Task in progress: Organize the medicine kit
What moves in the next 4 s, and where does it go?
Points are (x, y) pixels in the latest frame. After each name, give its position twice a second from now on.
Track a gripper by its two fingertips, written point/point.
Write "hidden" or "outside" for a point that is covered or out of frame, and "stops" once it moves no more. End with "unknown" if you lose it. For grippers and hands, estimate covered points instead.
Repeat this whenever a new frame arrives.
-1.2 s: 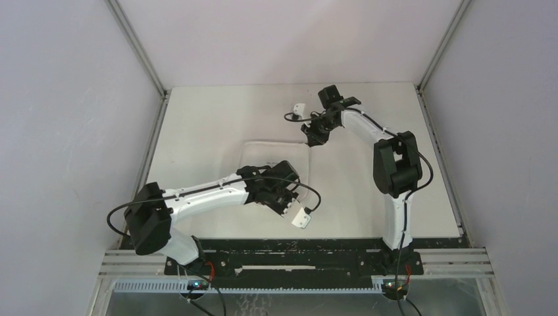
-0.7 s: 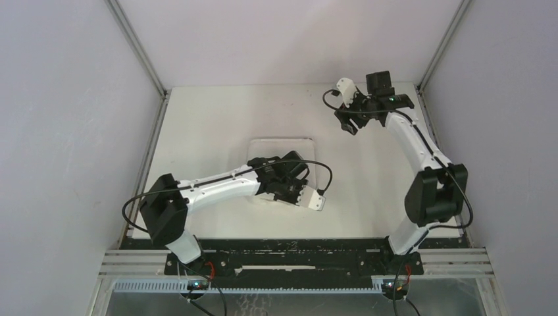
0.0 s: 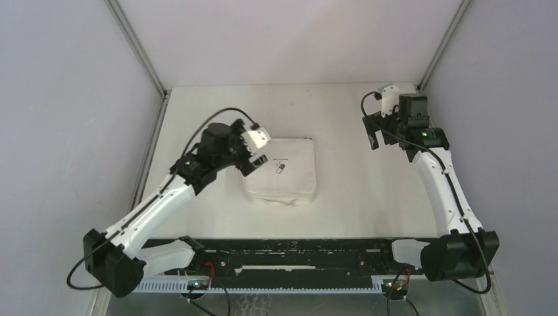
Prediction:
robot's left gripper: (245, 136)/(260, 159) (182, 133)/(209, 138) (166, 144)/(195, 144) (162, 150)/(192, 150) (162, 151)/(192, 151) (163, 151)/(193, 152) stops
robot's right gripper: (371, 138)/(398, 126) (373, 142)/(401, 136) (377, 148)/(407, 142) (380, 151)/(411, 144) (381, 150)/(412, 144) (381, 150)/(412, 143) (381, 151)/(412, 144) (382, 151)/(413, 144) (386, 152)/(417, 146)

